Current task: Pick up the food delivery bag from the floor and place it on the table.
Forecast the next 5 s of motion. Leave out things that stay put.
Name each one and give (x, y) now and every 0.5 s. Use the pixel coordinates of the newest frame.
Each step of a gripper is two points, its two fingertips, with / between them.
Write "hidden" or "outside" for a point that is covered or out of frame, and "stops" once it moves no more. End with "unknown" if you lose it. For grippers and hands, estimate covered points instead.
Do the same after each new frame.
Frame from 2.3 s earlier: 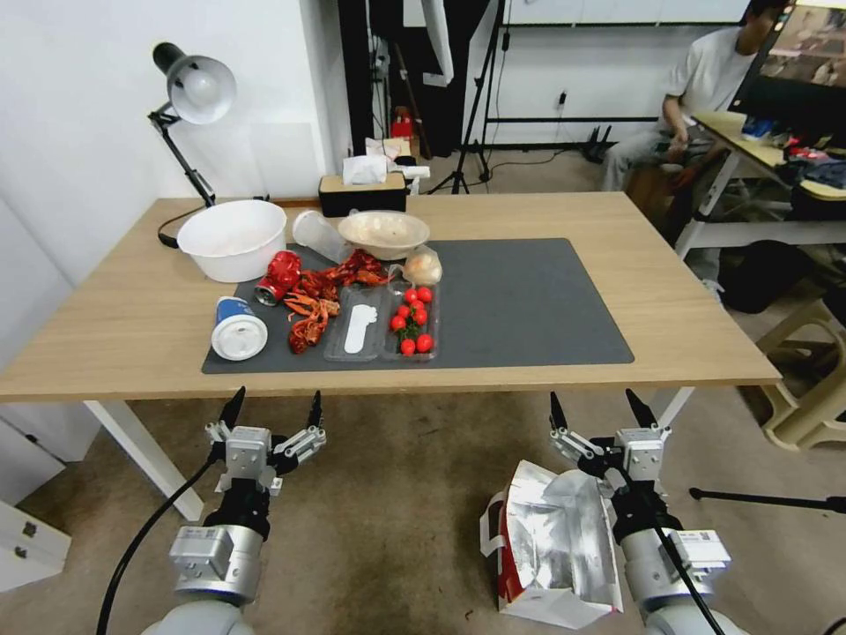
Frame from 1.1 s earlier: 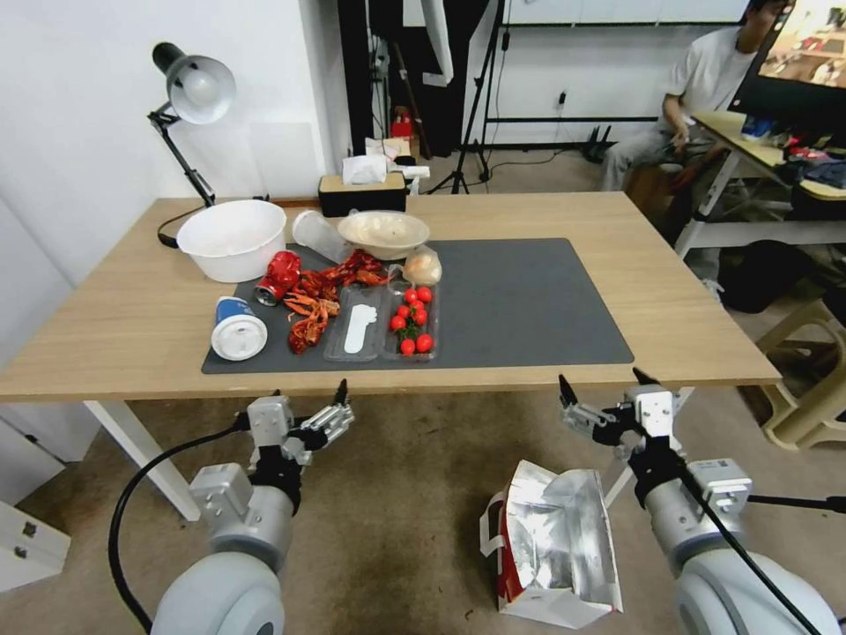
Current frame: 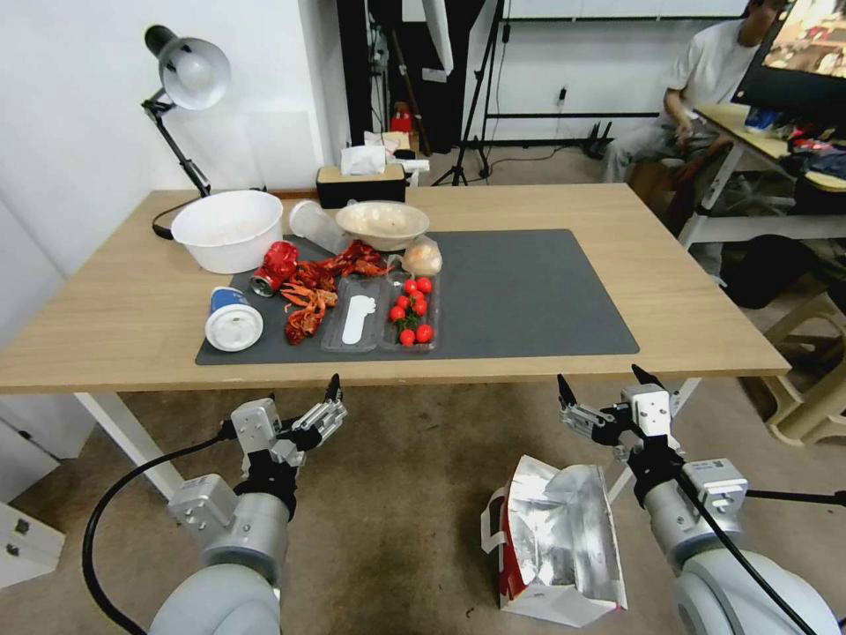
red and white delivery bag: (555, 544) (557, 542) (558, 538) (562, 536) (566, 533) (569, 530) (572, 527) (575, 523) (577, 520) (580, 517) (582, 513)
robot's left gripper: (277, 394)/(338, 375) (271, 398)/(333, 379) (269, 402)/(332, 383) (269, 405)/(332, 386) (270, 405)/(333, 387) (272, 405)/(335, 387) (274, 407)/(336, 390) (279, 413)/(340, 397) stops
robot's right gripper: (633, 367)/(561, 376) (629, 364)/(557, 375) (626, 367)/(554, 379) (621, 374)/(551, 385) (619, 376)/(549, 387) (618, 378)/(550, 388) (615, 380)/(547, 390) (608, 388)/(543, 399) stops

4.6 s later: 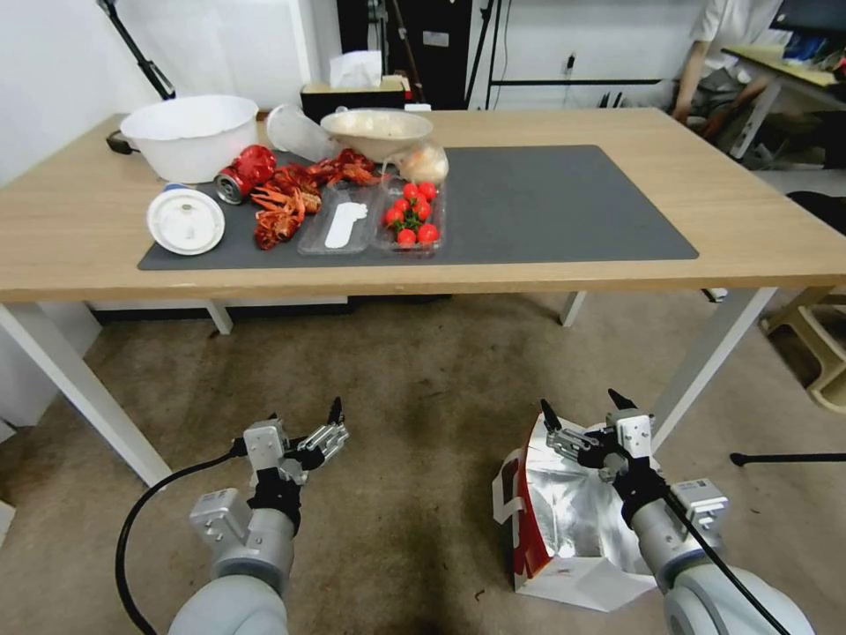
red and white delivery bag: (580, 516) (583, 512) (586, 509) (590, 505) (595, 500) (601, 494) (606, 489) stops
robot's right gripper: (609, 392)/(544, 402) (608, 391)/(543, 401) (607, 390)/(542, 401) (606, 392)/(541, 403) (606, 395)/(541, 406) (604, 399)/(541, 410) (604, 401)/(541, 411) (605, 403)/(542, 413) (625, 392)/(560, 402) (699, 371)/(631, 382) (706, 370)/(645, 383)

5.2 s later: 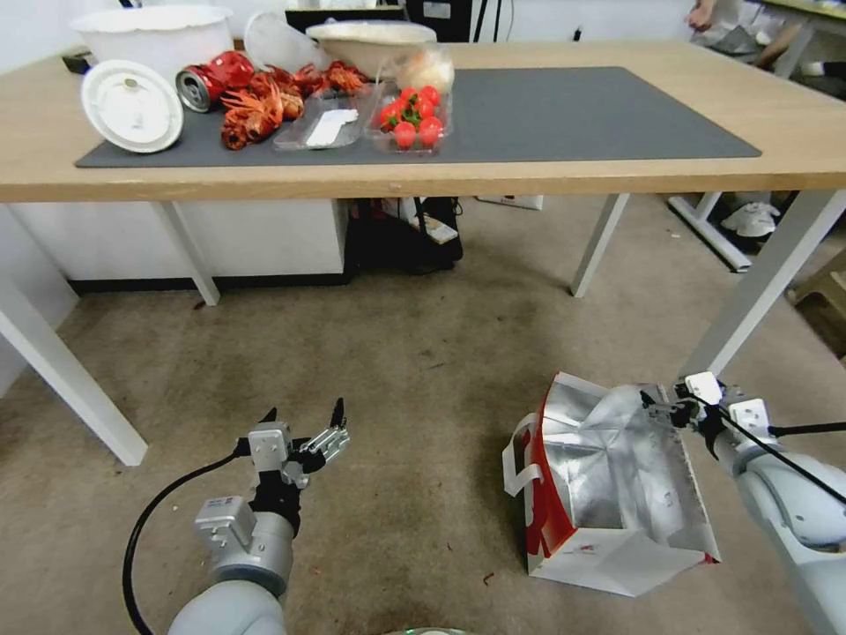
red and white delivery bag: (609, 486) (610, 486) (610, 486) (609, 482) (609, 483) (603, 520) (582, 524) (559, 523) (537, 523) (532, 525) (530, 529)
robot's left gripper: (279, 410)/(343, 400) (279, 415)/(342, 404) (277, 416)/(341, 406) (272, 414)/(336, 403) (267, 408)/(332, 396) (257, 406)/(322, 391) (254, 402)/(319, 387) (255, 400)/(320, 384) (250, 398)/(315, 381) (244, 394)/(310, 375) (241, 392)/(307, 373)
robot's right gripper: (699, 382)/(641, 395) (677, 403)/(630, 413) (654, 411)/(637, 415) (627, 392)/(626, 392) (581, 376)/(581, 376) (556, 414)/(556, 414) (551, 418)/(551, 418) (551, 418)/(551, 419) (538, 415)/(538, 416) (535, 417)/(535, 417) (533, 421)/(533, 422)

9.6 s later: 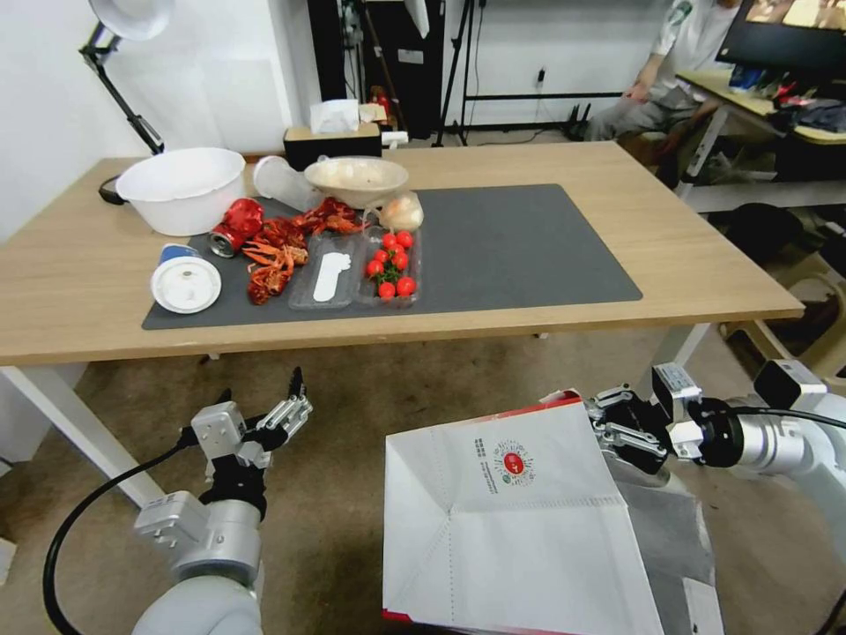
red and white delivery bag: (535, 529) (535, 531) (535, 532) (535, 530) (535, 528) (535, 528) (537, 515) (546, 479) (582, 325) (608, 262) (611, 249)
robot's right gripper: (536, 423)/(536, 423) (536, 426)/(536, 426) (536, 426)/(536, 426) (536, 424)/(537, 425) (536, 423)/(536, 424) (536, 422)/(536, 422) (537, 413)/(537, 414) (567, 346)/(567, 347) (665, 120)/(665, 120) (696, 133)/(696, 133) (694, 158)/(694, 157)

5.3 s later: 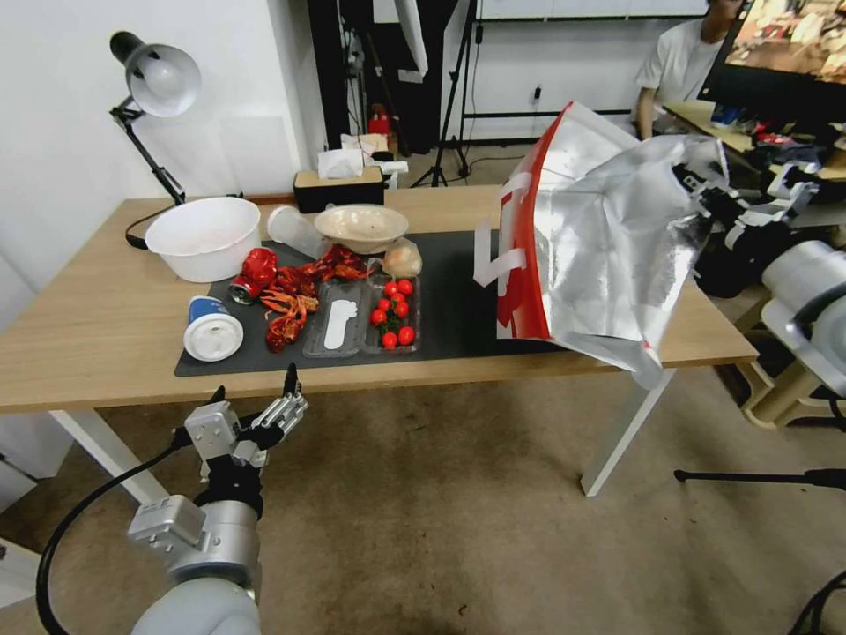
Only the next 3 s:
red and white delivery bag: (603, 241) (592, 235) (583, 230) (561, 230) (554, 229) stops
robot's left gripper: (227, 386)/(294, 364) (226, 387)/(293, 365) (225, 388)/(293, 366) (222, 387)/(291, 364) (220, 381)/(291, 361) (209, 373)/(283, 358) (216, 399)/(287, 388)
robot's right gripper: (676, 170)/(676, 170) (673, 162)/(672, 162) (691, 157)/(675, 142) (706, 175)/(662, 155) (707, 165)/(637, 178) (666, 245)/(597, 269) (647, 356)/(583, 368)

